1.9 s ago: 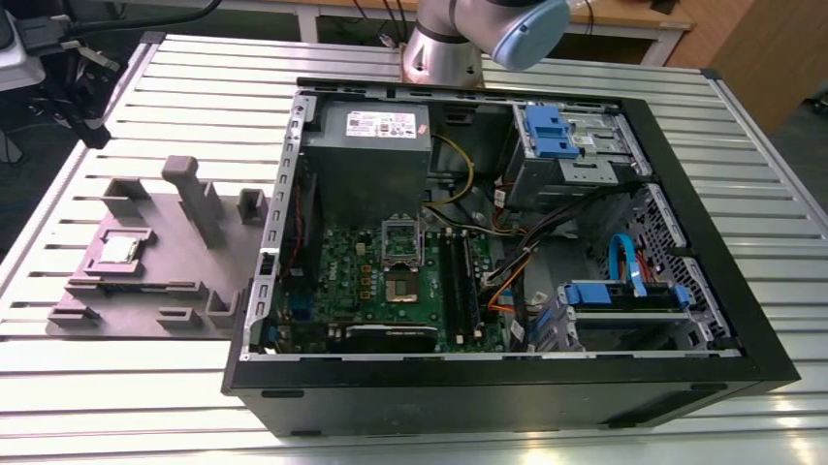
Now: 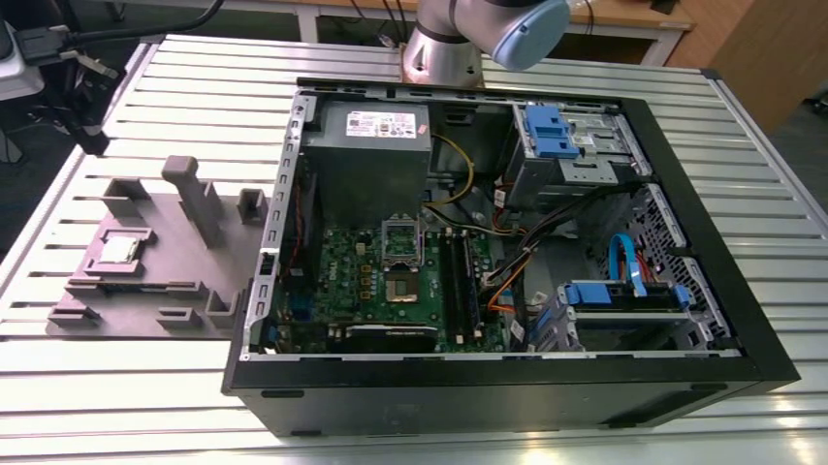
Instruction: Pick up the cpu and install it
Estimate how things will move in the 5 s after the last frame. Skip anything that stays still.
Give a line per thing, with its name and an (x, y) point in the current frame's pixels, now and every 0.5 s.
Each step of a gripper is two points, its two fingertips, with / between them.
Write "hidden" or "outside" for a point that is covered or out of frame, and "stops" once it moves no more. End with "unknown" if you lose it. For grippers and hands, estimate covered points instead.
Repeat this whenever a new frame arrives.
gripper: (102, 161)/(102, 161) (102, 167)/(101, 167) (100, 171)/(100, 171) (99, 174)/(99, 174) (99, 177)/(99, 177) (100, 180)/(100, 180) (100, 183)/(100, 183) (99, 186)/(99, 186) (97, 189)/(97, 189) stops

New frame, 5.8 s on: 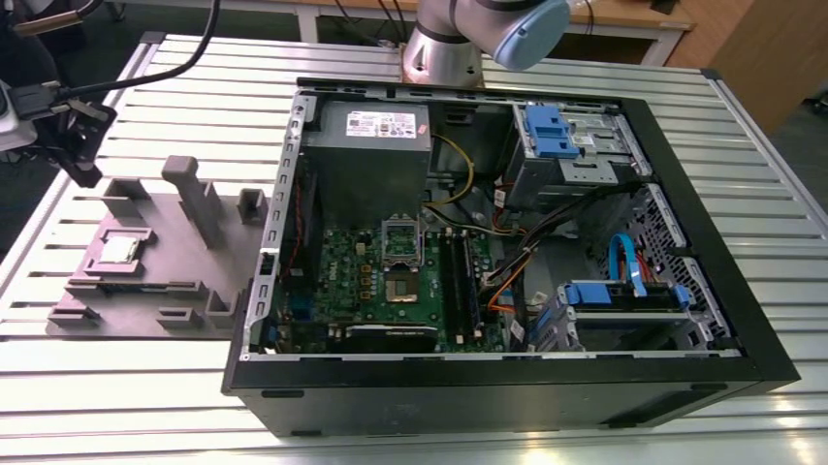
gripper: (95, 194)/(95, 194) (95, 198)/(95, 198) (96, 203)/(96, 203) (98, 209)/(98, 209) (98, 214)/(97, 214) (97, 218)/(97, 218) (101, 224)/(101, 224) (103, 227)/(103, 227) stops

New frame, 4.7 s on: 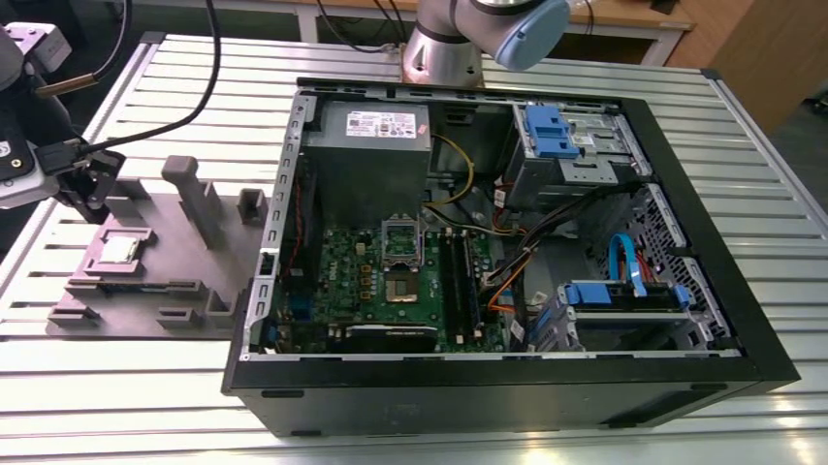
gripper: (105, 230)/(104, 230) (104, 231)/(104, 231) (104, 231)/(104, 231) (103, 233)/(103, 233) (103, 238)/(103, 238) (103, 240)/(103, 240) (106, 241)/(105, 241) (108, 241)/(108, 241) stops

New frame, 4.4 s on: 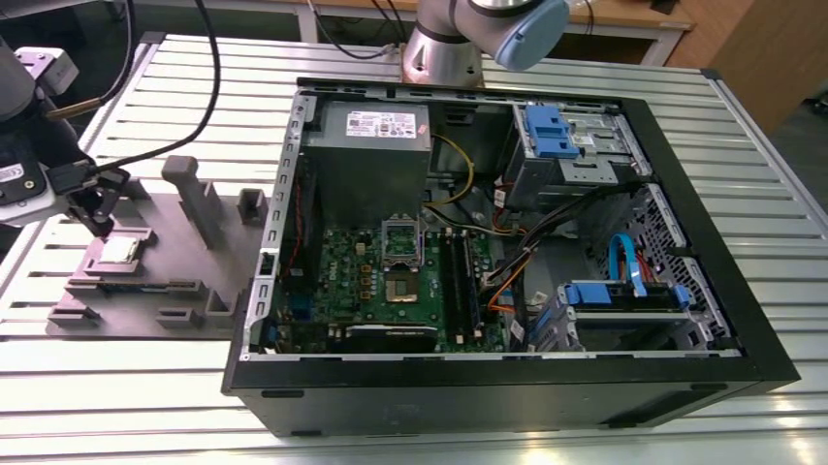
gripper: (110, 243)/(110, 243) (112, 245)/(112, 245) (114, 248)/(114, 248) (115, 249)/(115, 249) (115, 249)/(115, 249) (119, 249)/(111, 249) (127, 249)/(102, 249) (133, 249)/(95, 249) (135, 251)/(97, 251) (138, 254)/(100, 254) (140, 256)/(103, 256)

